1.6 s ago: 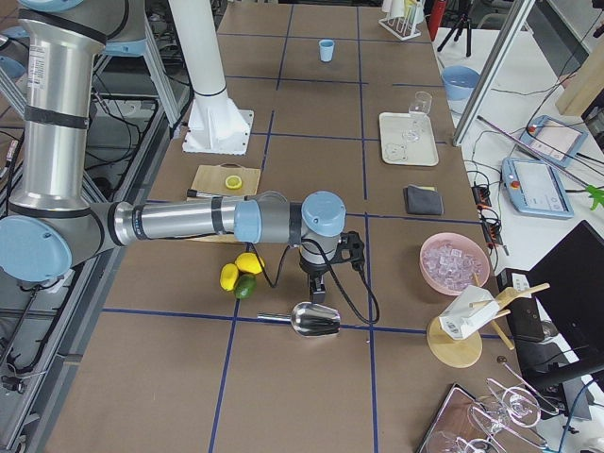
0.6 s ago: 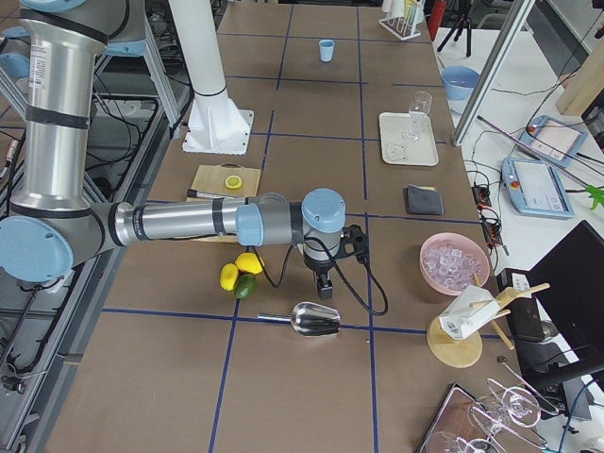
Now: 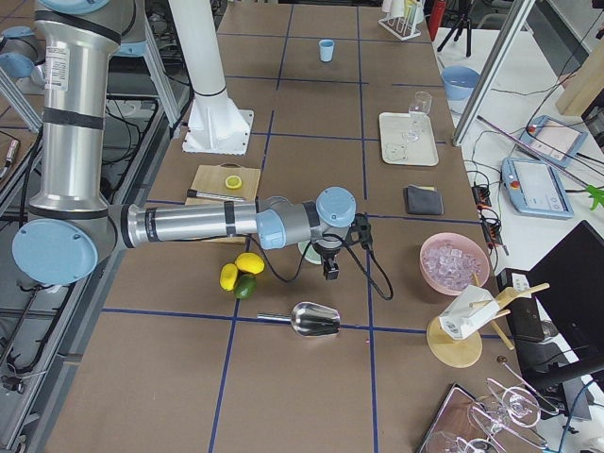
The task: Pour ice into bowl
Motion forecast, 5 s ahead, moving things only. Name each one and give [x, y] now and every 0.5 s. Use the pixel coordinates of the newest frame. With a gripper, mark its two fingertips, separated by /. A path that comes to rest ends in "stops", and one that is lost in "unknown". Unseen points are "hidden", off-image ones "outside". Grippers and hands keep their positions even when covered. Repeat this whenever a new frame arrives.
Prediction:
pale green bowl: [319, 247] [319, 247] [319, 247] [319, 243] [325, 206] [330, 168] [332, 133] [324, 109] stops
robot's left gripper: outside outside outside outside outside outside outside outside [340, 3]/[331, 7] [336, 12]/[329, 17] [322, 23]/[317, 30]
robot's right gripper: [319, 244]/[326, 273] [328, 239]/[330, 264] [323, 250]/[325, 274] [321, 257]/[321, 270] [323, 252]/[323, 253] [335, 191]/[335, 192] [324, 141]/[324, 142] [316, 118]/[315, 119] [318, 117]/[317, 118] [325, 105]/[320, 113] [332, 101]/[322, 119]

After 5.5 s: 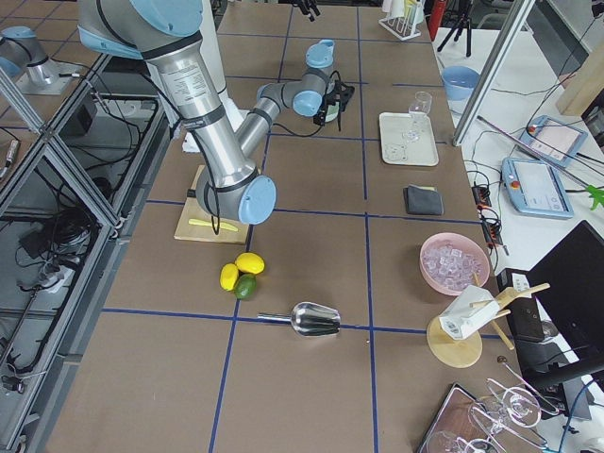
robot's left gripper: [318, 15]/[313, 20] [319, 14]/[313, 20] [318, 29]/[314, 35] [319, 42]/[316, 48] [322, 43]/[319, 51] [323, 41]/[320, 51] [324, 41]/[321, 51] [327, 42]/[324, 51] [331, 45]/[329, 55] [333, 46]/[331, 56] [337, 48]/[335, 56]

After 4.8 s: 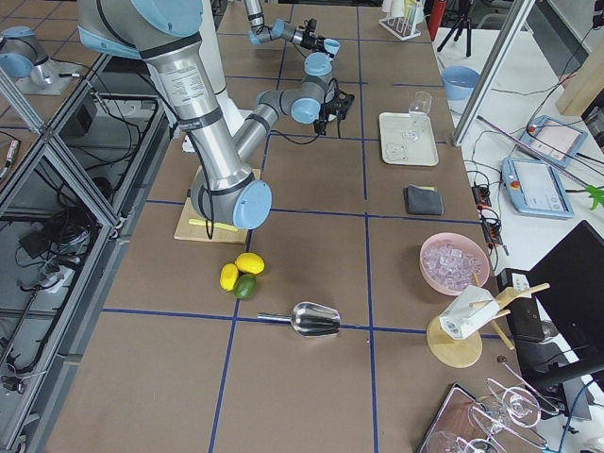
light blue cup: [329, 49] [336, 51] [340, 55] [337, 68] [335, 75] [333, 78] [330, 77] [329, 74] [328, 71] [327, 67] [328, 56]
robot's left gripper: [334, 48]/[333, 56] [343, 46]/[340, 56] [350, 52]/[343, 64] [345, 73]/[336, 85] [343, 79]/[333, 89] [341, 83]/[334, 87] [337, 83]/[331, 84] [336, 83]/[328, 87] [331, 72]/[323, 83] [330, 66]/[327, 78] [332, 53]/[331, 63]
robot's right gripper: [333, 115]/[323, 134] [336, 112]/[326, 131] [338, 112]/[329, 131] [337, 117]/[328, 136] [338, 121]/[329, 140] [337, 126]/[327, 145] stops

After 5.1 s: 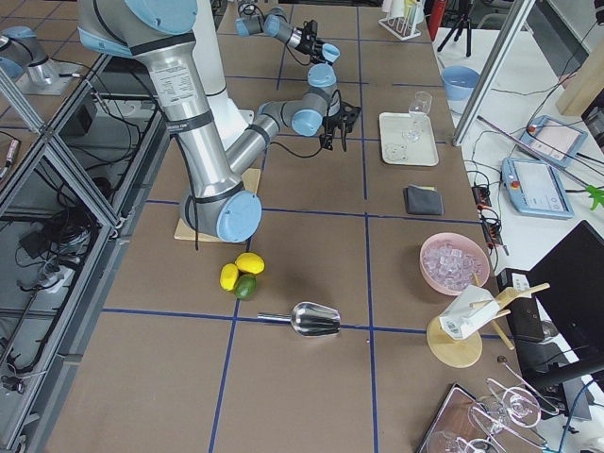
light blue cup: [328, 55] [327, 47] [327, 42] [327, 46] [327, 48] stops
robot's left gripper: [332, 52]/[331, 62] [331, 44]/[329, 52] [332, 41]/[331, 49] [333, 45]/[332, 53] [332, 46]/[331, 54] [332, 47]/[331, 55] [327, 46]/[324, 56] [318, 44]/[313, 54] [307, 39]/[298, 48] [309, 29]/[299, 37] [327, 23]/[316, 33]
robot's right gripper: [340, 130]/[330, 148] [340, 129]/[330, 148] [340, 129]/[330, 147] [340, 128]/[330, 147] [341, 129]/[331, 148] [342, 128]/[332, 147] [341, 127]/[331, 146] [340, 125]/[330, 144] [337, 119]/[328, 138] [322, 112]/[314, 131] [318, 105]/[311, 123]

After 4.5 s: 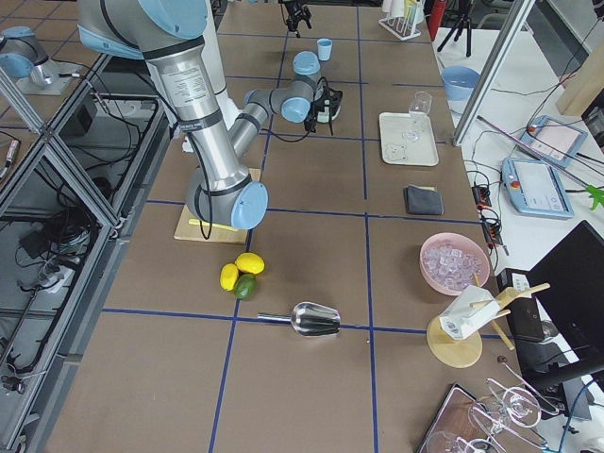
pale green bowl: [327, 110] [327, 110] [327, 110] [327, 109] [326, 115] [325, 146] [323, 178] [322, 201] [321, 220] [321, 233] [321, 233]
robot's left gripper: [309, 29]/[299, 38] [327, 23]/[316, 33] [330, 21]/[320, 31] [330, 20]/[320, 29] [332, 11]/[322, 19] outside/[330, 8] outside/[337, 0] outside stops
robot's right gripper: [322, 112]/[314, 131] [318, 105]/[311, 123] [322, 107]/[316, 122] [320, 118]/[319, 122] [321, 119]/[321, 119] [324, 141]/[324, 142] [323, 194]/[323, 195] [320, 230]/[320, 232] [323, 246]/[323, 248] [321, 247]/[321, 251] [331, 229]/[329, 254]

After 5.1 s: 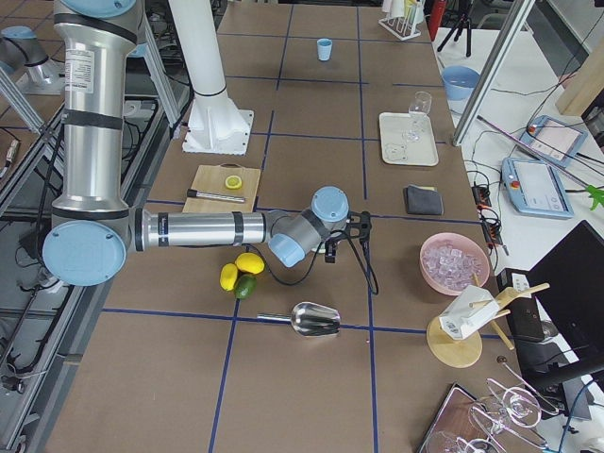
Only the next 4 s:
robot's right gripper: [334, 228]/[332, 254] [347, 247]/[346, 278] [331, 271]/[332, 305] [321, 277]/[322, 311] [315, 285]/[314, 319] [313, 290]/[313, 323] [323, 283]/[325, 315] [330, 273]/[333, 305] [328, 275]/[332, 307]

